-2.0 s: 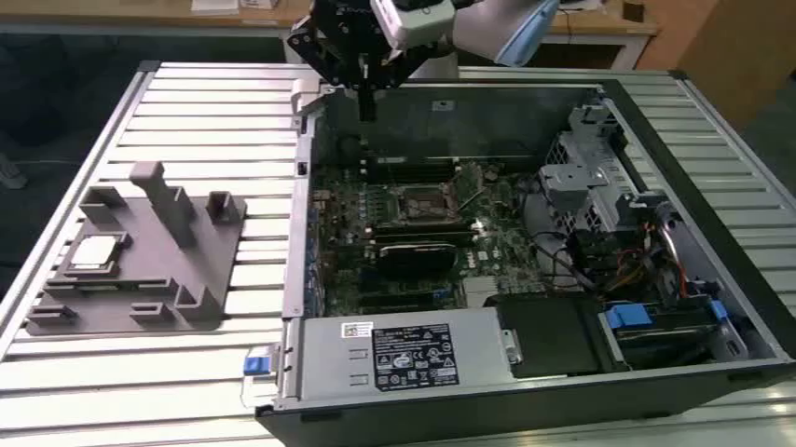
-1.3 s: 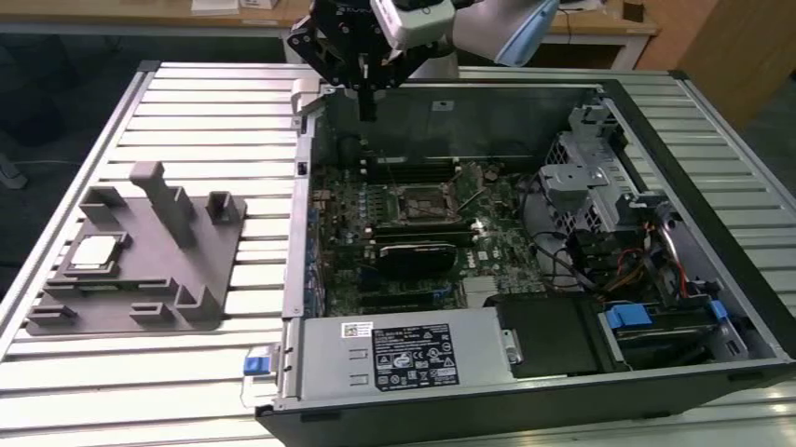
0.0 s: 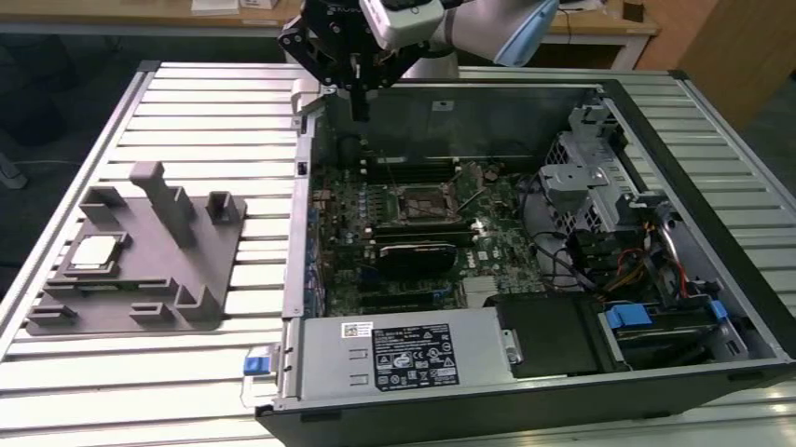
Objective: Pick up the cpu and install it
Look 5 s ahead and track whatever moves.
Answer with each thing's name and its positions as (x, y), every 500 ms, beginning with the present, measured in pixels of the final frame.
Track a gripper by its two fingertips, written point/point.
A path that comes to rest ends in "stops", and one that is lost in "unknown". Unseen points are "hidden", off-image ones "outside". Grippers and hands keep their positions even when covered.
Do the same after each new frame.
gripper: (360, 117)/(360, 117) (356, 117)/(355, 117) (349, 117)/(349, 117) (341, 117)/(341, 116) (333, 117)/(332, 116) (323, 116)/(323, 116) (313, 116)/(312, 116) (302, 116)/(301, 116) (290, 116)/(290, 116) (278, 116)/(278, 116) (266, 116)/(266, 116)

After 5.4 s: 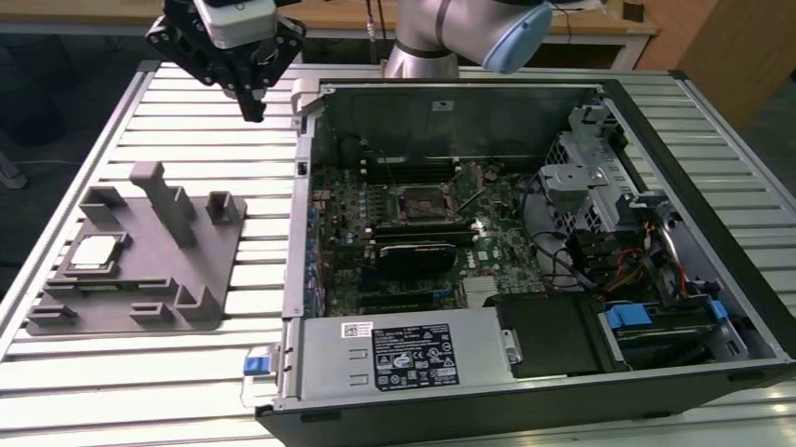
gripper: (256, 116)/(255, 116) (243, 116)/(243, 116) (232, 116)/(231, 116) (220, 116)/(219, 116) (210, 116)/(210, 116) (202, 116)/(201, 116) (197, 116)/(196, 116) (194, 116)/(193, 116) (189, 116)/(189, 116) (183, 116)/(182, 116) (176, 117)/(175, 117)

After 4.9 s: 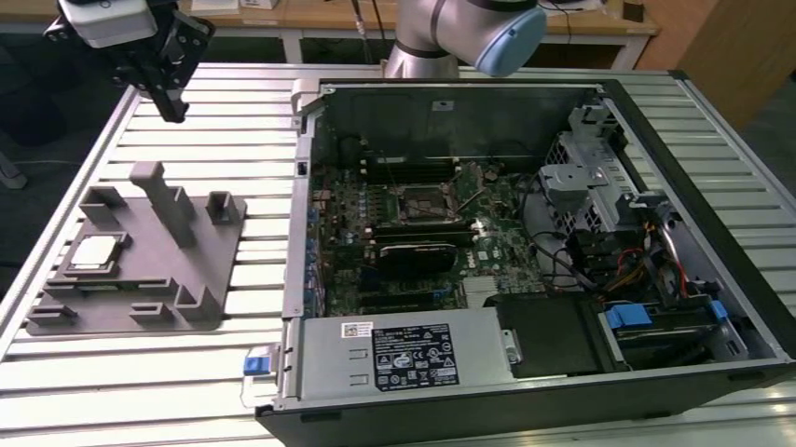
gripper: (177, 117)/(177, 117) (170, 117)/(170, 117) (162, 117)/(161, 117) (151, 117)/(150, 117) (141, 118)/(140, 118) (132, 119)/(132, 119) (123, 120)/(123, 120) (115, 122)/(115, 122) (108, 123)/(107, 123) (101, 125)/(101, 125) (97, 128)/(96, 128)

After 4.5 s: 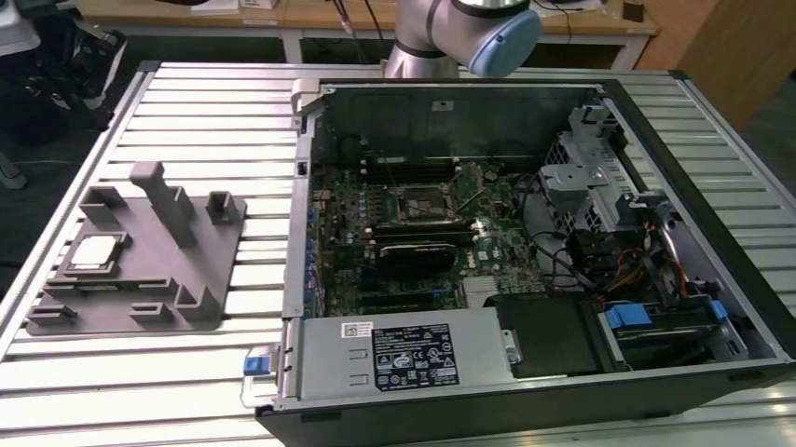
gripper: (101, 125)/(101, 125) (97, 128)/(96, 128) (94, 133)/(93, 133) (91, 138)/(91, 138) (89, 143)/(88, 142) (86, 147)/(86, 147) (85, 152)/(85, 152) (84, 157)/(84, 157) (82, 163)/(81, 163) (79, 168)/(79, 168) (78, 174)/(77, 173)

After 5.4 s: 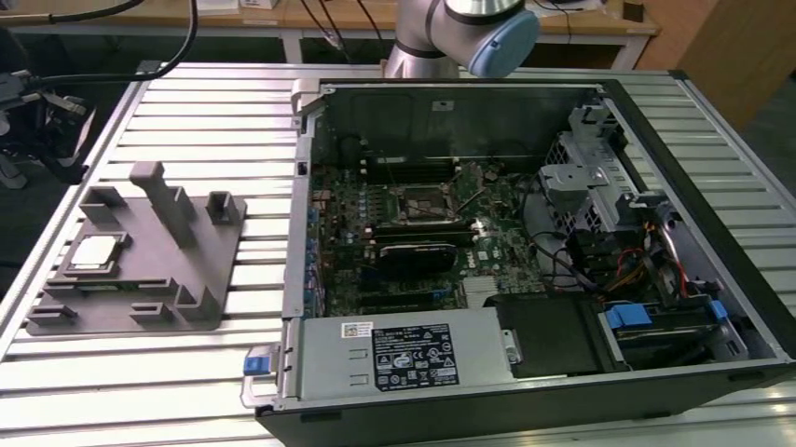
gripper: (77, 178)/(76, 178) (76, 182)/(76, 182) (75, 186)/(74, 186) (73, 188)/(73, 188) (73, 189)/(72, 189) (73, 189)/(72, 189) (72, 190)/(72, 190) (72, 192)/(71, 192) (70, 195)/(69, 195) (69, 199)/(69, 199) (70, 203)/(70, 203)

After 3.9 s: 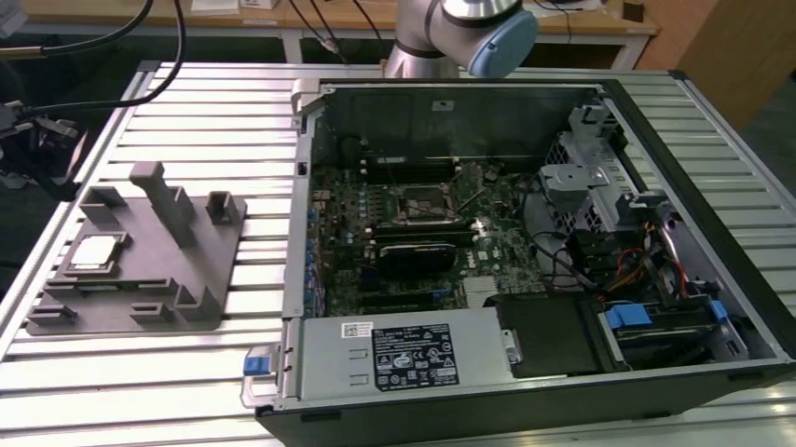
gripper: (70, 195)/(70, 195) (69, 198)/(68, 198) (70, 202)/(69, 202) (70, 207)/(70, 207) (70, 211)/(69, 211) (71, 216)/(70, 216) (72, 220)/(72, 220) (73, 224)/(72, 224) (73, 228)/(73, 228) (75, 232)/(75, 232) (79, 236)/(78, 236)

